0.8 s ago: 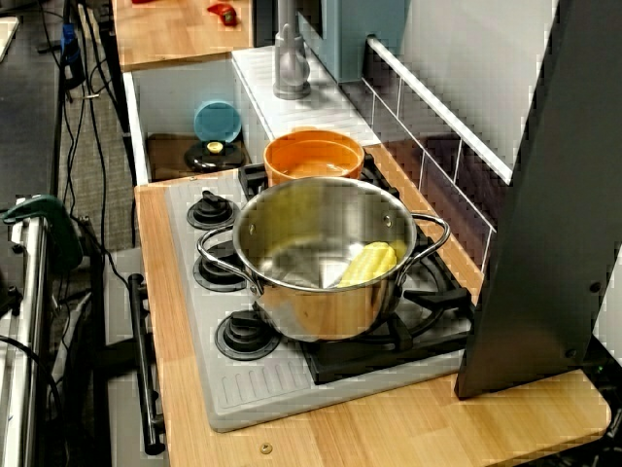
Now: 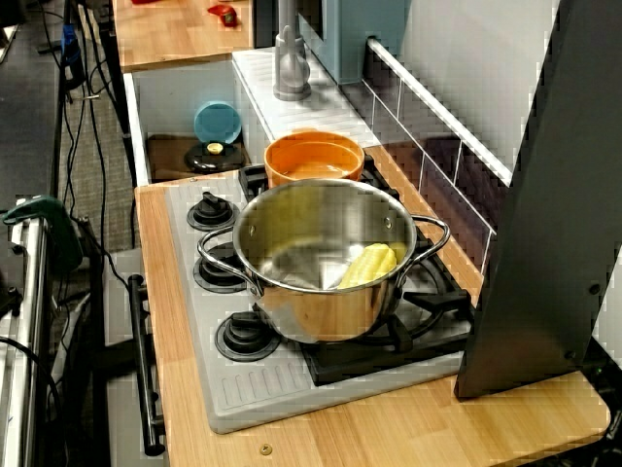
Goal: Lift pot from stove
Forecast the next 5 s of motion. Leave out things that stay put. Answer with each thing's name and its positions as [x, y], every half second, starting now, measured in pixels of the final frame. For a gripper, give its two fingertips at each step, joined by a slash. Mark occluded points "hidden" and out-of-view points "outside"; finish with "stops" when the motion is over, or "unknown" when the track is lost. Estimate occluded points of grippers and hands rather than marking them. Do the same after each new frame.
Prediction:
black robot gripper: outside outside outside [159, 80]/[219, 56] [199, 104]/[252, 77] [241, 130]/[287, 99] [253, 139]/[296, 108] [267, 153]/[306, 122] [263, 180]/[302, 149] [255, 198]/[296, 168] [260, 198]/[293, 174]

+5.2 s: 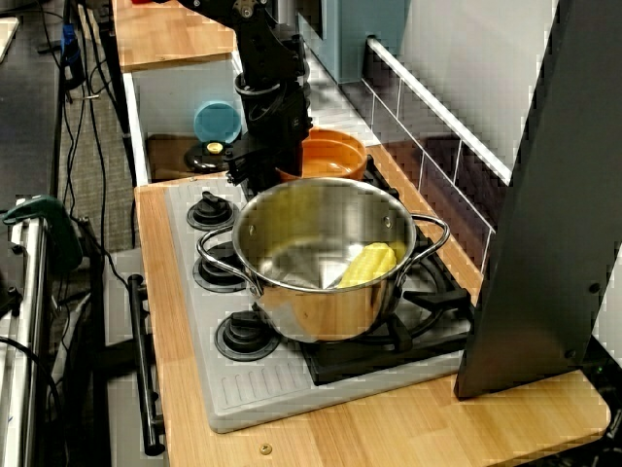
orange pot: [318, 162] [308, 159] [302, 151] [300, 133] [298, 116] [296, 99] [294, 84] [291, 69] [291, 62] stops
black robot gripper: [269, 193]/[293, 173] [271, 189]/[288, 169] [271, 179]/[284, 158] [267, 160]/[281, 138] [263, 141]/[277, 118] [260, 122]/[274, 99] [256, 106]/[271, 82] [252, 90]/[267, 66] [253, 81]/[267, 58] stops

